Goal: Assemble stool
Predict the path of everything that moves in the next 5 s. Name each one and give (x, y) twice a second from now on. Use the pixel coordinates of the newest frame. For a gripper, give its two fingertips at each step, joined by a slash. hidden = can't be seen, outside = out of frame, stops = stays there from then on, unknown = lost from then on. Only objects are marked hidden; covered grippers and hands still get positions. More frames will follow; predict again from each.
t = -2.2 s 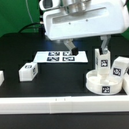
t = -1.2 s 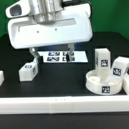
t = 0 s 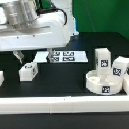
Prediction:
white stool leg: (28, 71) (28, 71) (28, 71) (28, 71) (28, 71) (28, 71) (28, 71) (28, 71) (28, 68) (31, 61) (37, 60)
gripper: (27, 63)/(48, 63) (13, 67)/(33, 66) (15, 66)/(34, 65) (16, 67)/(35, 66) (14, 69)/(35, 70) (14, 71)/(35, 72) (15, 71)/(35, 73) (18, 75)/(32, 76) (20, 73)/(30, 74) (24, 60)/(34, 61) (23, 64)/(34, 66)

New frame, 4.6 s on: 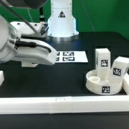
white stool leg: (31, 60) (38, 60) (49, 58) (57, 59) (69, 57) (86, 57) (83, 57) (93, 60) (93, 61) (93, 63) (90, 65)
white stool leg: (119, 70) (119, 70) (119, 70) (119, 70) (119, 70) (119, 70) (119, 70) (119, 70) (118, 70) (118, 70) (115, 70)
round white stool seat: (104, 83) (104, 83) (104, 83) (104, 83) (104, 83) (104, 83) (104, 83) (104, 83) (104, 83) (103, 82) (101, 83)
gripper: (23, 60)/(33, 61) (28, 61)/(38, 63) (37, 57)/(49, 58) (52, 47)/(64, 47) (57, 47)/(69, 46) (78, 45)/(91, 43) (77, 45)/(90, 43) (86, 48)/(99, 47) (87, 49)/(100, 48) (86, 51)/(99, 50) (85, 55)/(97, 54)

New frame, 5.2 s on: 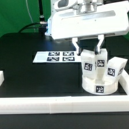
white stool leg: (89, 66) (87, 67) (86, 67) (86, 67) (86, 67) (86, 67) (86, 67) (86, 67) (87, 67) (87, 67) (88, 66)
gripper: (82, 55)/(95, 54) (75, 53)/(100, 52) (71, 49)/(97, 47) (71, 50)/(97, 48) (68, 52)/(93, 50) (70, 52)/(95, 49) (71, 57)/(95, 51) (72, 59)/(94, 51) (76, 63)/(90, 53) (82, 64)/(91, 52) (84, 61)/(89, 56)

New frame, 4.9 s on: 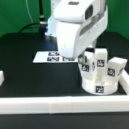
white stool leg: (87, 67) (88, 66) (91, 66) (93, 66) (94, 67) (95, 67) (96, 67) (97, 67) (98, 67) stops
white stool leg: (101, 64) (101, 64) (104, 65) (109, 66) (110, 66) stops
white stool leg: (114, 71) (115, 71) (116, 73) (117, 75) stops
round white stool seat: (100, 83) (100, 83) (102, 84) (105, 86) stops
gripper: (83, 63)/(90, 54) (83, 61)/(90, 56) (83, 60)/(94, 56) (87, 59)/(100, 58) (88, 58)/(101, 59) (93, 57)/(101, 60) (95, 57)/(100, 61) (95, 54)/(110, 58) (91, 55)/(112, 57) (87, 58)/(112, 55) (86, 58)/(111, 54)

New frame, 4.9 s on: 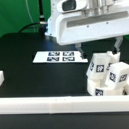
white stool leg: (98, 67) (98, 67) (98, 67) (98, 67) (97, 67) (95, 68) (92, 68) (88, 68) (88, 68) (87, 68) (87, 69)
white stool leg: (110, 66) (110, 66) (110, 66) (110, 66) (110, 66) (108, 66) (106, 66) (104, 66) (105, 66) (105, 66) (107, 66)
white stool leg: (118, 76) (118, 76) (118, 76) (118, 76) (117, 76) (115, 76) (112, 76) (106, 76) (106, 76) (108, 76) (110, 76)
round white stool seat: (106, 86) (106, 86) (106, 86) (106, 86) (105, 86) (103, 86) (101, 86) (97, 85) (97, 85) (98, 85) (100, 86)
gripper: (86, 58)/(111, 54) (91, 60)/(109, 54) (94, 62)/(104, 54) (101, 64)/(101, 55) (102, 65)/(94, 56) (99, 63)/(95, 58) (90, 63)/(91, 58) (83, 62)/(91, 58) (82, 61)/(93, 59) (80, 60)/(93, 59) (80, 62)/(93, 62)

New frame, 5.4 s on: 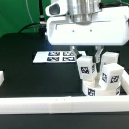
white stool leg: (87, 69) (92, 69) (95, 68) (98, 67) stops
white stool leg: (108, 66) (118, 69) (122, 73) (124, 76) stops
white stool leg: (111, 77) (111, 79) (105, 80) (99, 79) stops
round white stool seat: (101, 86) (107, 87) (108, 88) stops
gripper: (81, 61)/(93, 62) (88, 61)/(97, 63) (95, 60)/(99, 63) (101, 58)/(100, 63) (102, 52)/(103, 59) (103, 45)/(111, 50) (96, 48)/(118, 48) (91, 51)/(118, 47) (90, 53)/(114, 47) (93, 56)/(110, 49) (94, 57)/(106, 50)

